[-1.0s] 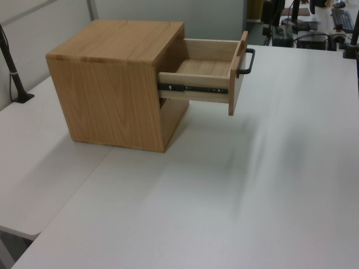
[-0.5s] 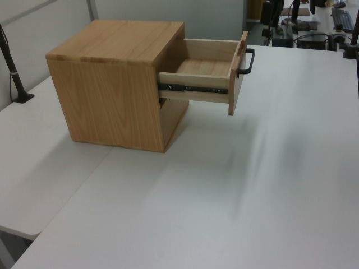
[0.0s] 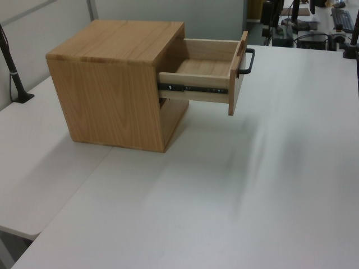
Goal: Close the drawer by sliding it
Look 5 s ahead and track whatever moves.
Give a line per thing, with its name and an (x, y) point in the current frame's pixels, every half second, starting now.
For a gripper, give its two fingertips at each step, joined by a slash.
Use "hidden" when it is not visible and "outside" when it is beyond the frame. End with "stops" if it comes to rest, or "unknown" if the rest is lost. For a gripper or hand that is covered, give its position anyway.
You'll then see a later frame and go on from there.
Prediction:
wooden drawer with black handle: (206, 71) (206, 71) (206, 71) (200, 70) (186, 69) (169, 68) (155, 67) (145, 66) stops
gripper: (274, 28)/(266, 37) (271, 36)/(271, 47) (268, 62)/(268, 68) (251, 69)/(250, 70) (234, 68)/(234, 68) (216, 69)/(216, 69) (201, 62)/(201, 62) (190, 60)/(190, 60) (191, 57)/(191, 57) (227, 52)/(227, 52) (263, 42)/(263, 42)

